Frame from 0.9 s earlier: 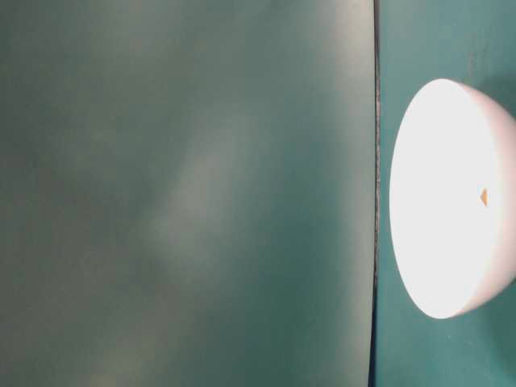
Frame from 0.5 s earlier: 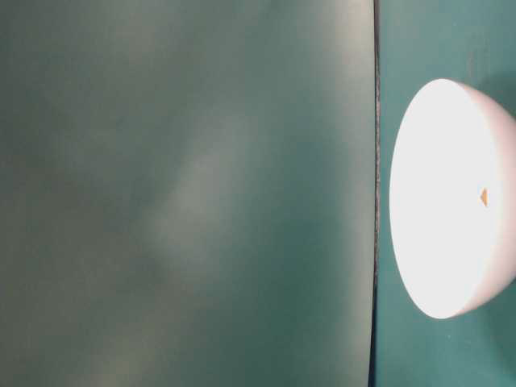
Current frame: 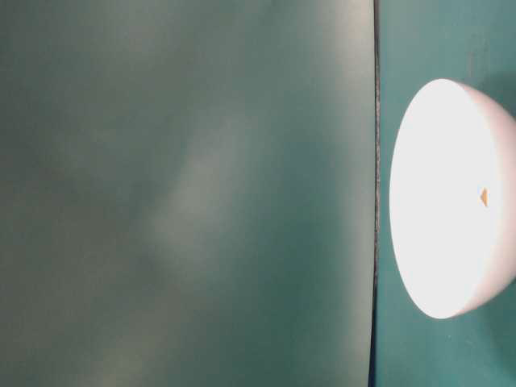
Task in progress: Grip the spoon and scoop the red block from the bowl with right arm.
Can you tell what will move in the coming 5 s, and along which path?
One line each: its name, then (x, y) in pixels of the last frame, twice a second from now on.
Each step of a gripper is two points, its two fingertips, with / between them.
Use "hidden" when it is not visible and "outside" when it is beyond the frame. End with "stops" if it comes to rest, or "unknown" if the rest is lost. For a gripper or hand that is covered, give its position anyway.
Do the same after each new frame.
red plastic spoon: hidden hidden hidden hidden hidden hidden hidden (484, 66) (333, 138) (229, 190) (334, 160)
robot's right gripper: outside outside outside outside outside outside outside outside outside/(296, 14) (154, 112)/(192, 112) (274, 140)/(292, 122)

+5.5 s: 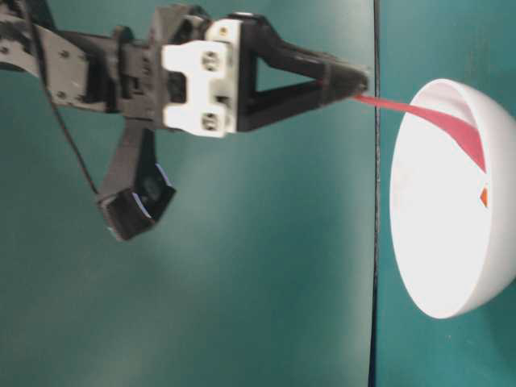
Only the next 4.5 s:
red plastic spoon: (445, 128) (455, 163) (447, 210) (450, 178) (452, 145) (410, 189) (309, 231) (158, 217) (157, 186) (134, 170)
small red block: (489, 198) (481, 226) (465, 267) (472, 247) (478, 228) (422, 255) (308, 280) hidden hidden hidden
robot's right gripper: (362, 96)/(357, 84) (386, 131)/(377, 117) (378, 167)/(370, 150) (406, 172)/(395, 155) (420, 102)/(408, 96) (377, 108)/(373, 104) (290, 157)/(298, 150) (116, 129)/(148, 128) (110, 94)/(142, 95) (87, 74)/(121, 79)

